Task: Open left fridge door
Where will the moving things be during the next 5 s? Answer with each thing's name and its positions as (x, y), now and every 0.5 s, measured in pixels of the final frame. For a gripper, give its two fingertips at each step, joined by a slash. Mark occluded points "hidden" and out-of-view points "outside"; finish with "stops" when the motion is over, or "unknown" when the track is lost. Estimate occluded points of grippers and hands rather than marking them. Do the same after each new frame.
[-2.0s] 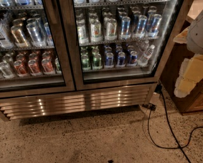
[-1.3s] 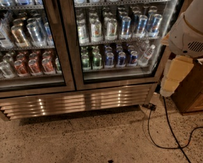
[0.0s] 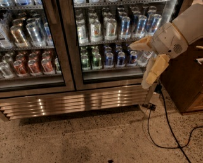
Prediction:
steel-framed glass fridge door: (32, 47) (32, 47) (32, 47) (32, 47) (32, 47) (32, 47) (36, 47) (42, 47) (48, 48) (60, 49) (59, 51)
robot gripper: (130, 46)/(144, 87) (127, 46)/(141, 86) (123, 46)/(139, 85) (118, 47)/(136, 84) (116, 45)/(135, 82) (113, 32)/(139, 73) (112, 28)/(140, 70) stops

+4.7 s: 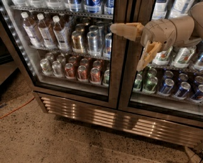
steel-framed glass fridge door: (69, 50) (54, 52) (49, 53) stops
robot gripper: (111, 28)/(139, 70) (111, 28)/(139, 70) (112, 28)/(137, 70) (116, 27)/(134, 76) (118, 30)/(133, 81) (119, 35)/(132, 87) (119, 37)/(131, 87) (119, 35)/(131, 85) (119, 35)/(129, 84) (119, 36)/(127, 84) (117, 30)/(122, 74)

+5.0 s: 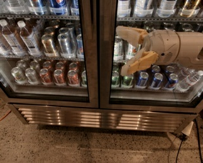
steel-framed glass fridge door: (49, 53) (49, 53) (49, 53) (49, 53) (49, 53) (49, 53) (49, 53) (52, 52) (56, 51) (58, 51) (58, 51)
robot gripper: (117, 30)/(122, 74) (110, 19)/(110, 55) (105, 15)/(101, 49) (101, 16)/(94, 51) (97, 16)/(86, 53) (96, 16)/(85, 53) (92, 8)/(77, 37) (96, 11)/(78, 39) (101, 14)/(80, 41) (104, 17)/(80, 40) (104, 17)/(79, 33)

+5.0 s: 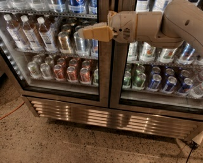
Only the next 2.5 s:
steel-framed glass fridge door: (58, 51) (49, 53) (36, 59) (32, 62) (53, 54) (62, 53)
robot gripper: (104, 17)/(79, 33) (88, 23)/(81, 29) (81, 26)/(80, 28) (80, 28)/(79, 30) stops

